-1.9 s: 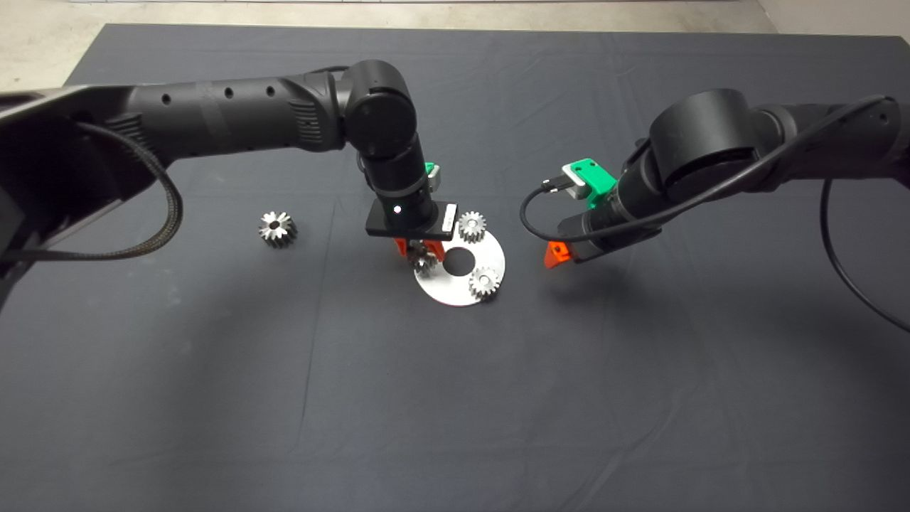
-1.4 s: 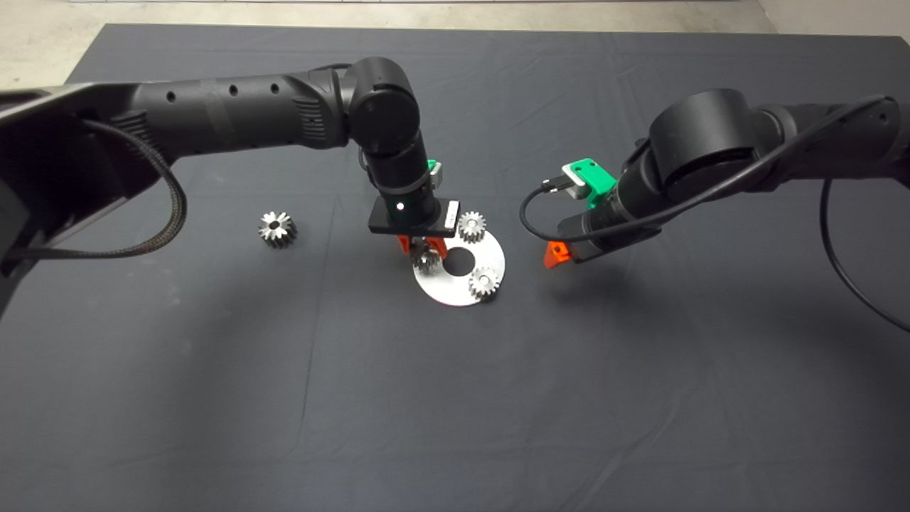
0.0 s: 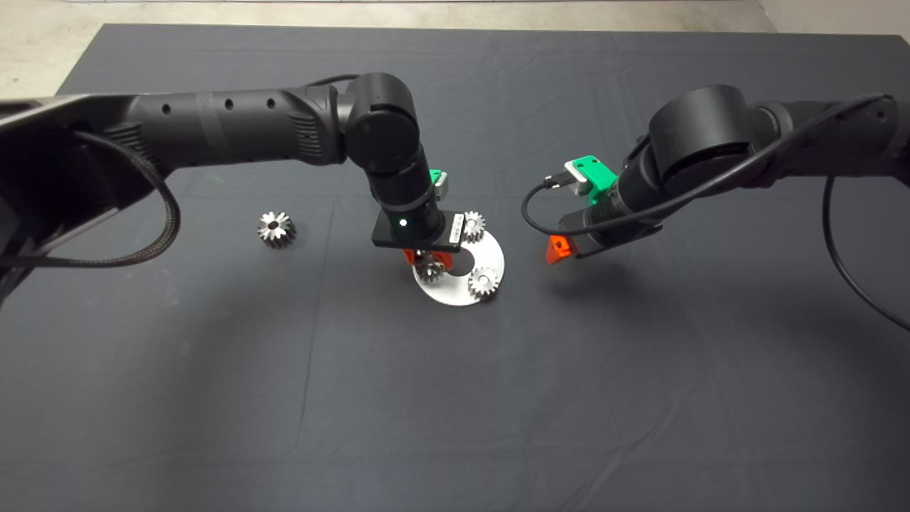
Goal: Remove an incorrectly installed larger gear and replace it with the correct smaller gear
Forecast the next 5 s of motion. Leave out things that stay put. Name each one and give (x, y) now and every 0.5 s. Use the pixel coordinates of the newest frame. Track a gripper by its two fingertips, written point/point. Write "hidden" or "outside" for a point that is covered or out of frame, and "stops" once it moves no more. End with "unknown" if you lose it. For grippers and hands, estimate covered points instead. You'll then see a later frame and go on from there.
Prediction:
small steel gear: (429, 266) (429, 263) (428, 259) (427, 255) (427, 253) (440, 268) (438, 269) (430, 261) (424, 245) (421, 227) (421, 223)
robot's left gripper: (429, 264)/(442, 265) (425, 259)/(438, 260) (423, 254)/(436, 254) (420, 245)/(433, 245) (422, 247)/(435, 249) (431, 259)/(444, 260) (437, 269)/(450, 270) (429, 259)/(441, 260) (419, 223)/(432, 224) stops

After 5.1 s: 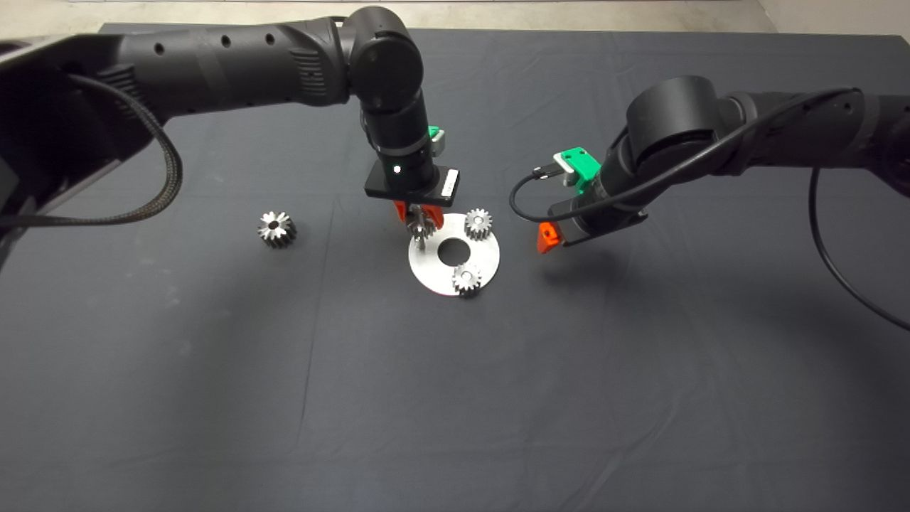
small steel gear: (421, 223) (420, 238) stops
robot's left gripper: (420, 222)/(432, 224) (419, 236)/(431, 237) (418, 233)/(430, 234) (418, 232)/(431, 233) (418, 237)/(430, 238) (418, 242)/(430, 243) (417, 243)/(429, 244) (415, 242)/(427, 243) (414, 244)/(431, 245) stops

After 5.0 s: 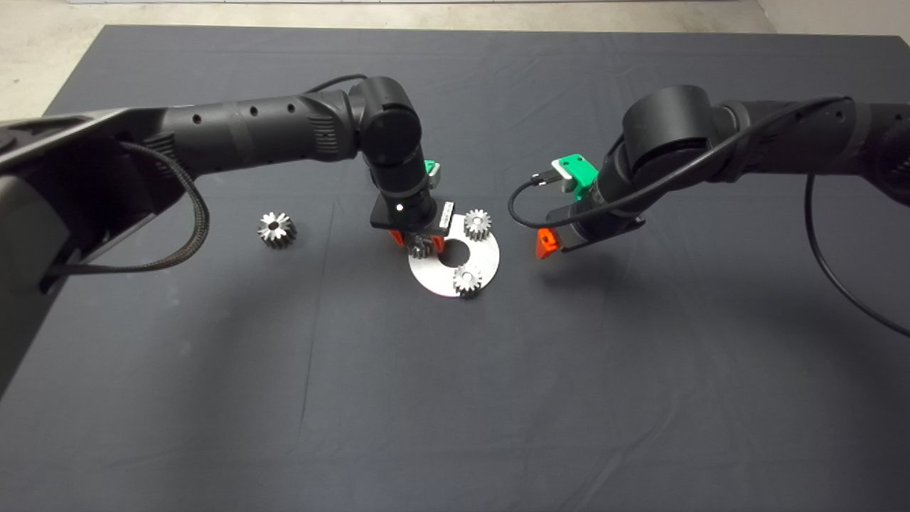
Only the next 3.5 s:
robot's left gripper: (411, 247)/(437, 249) (405, 210)/(437, 214) (384, 143)/(426, 148) (302, 205)/(347, 210) (215, 305)/(267, 311) (150, 372)/(210, 371) (152, 371)/(211, 370) (158, 381)/(216, 373)
robot's right gripper: (544, 253)/(601, 236) (544, 253)/(601, 235) (545, 246)/(602, 227) (601, 278)/(662, 257) (645, 334)/(712, 312) (660, 377)/(730, 353) (632, 371)/(701, 346) (630, 372)/(699, 351)

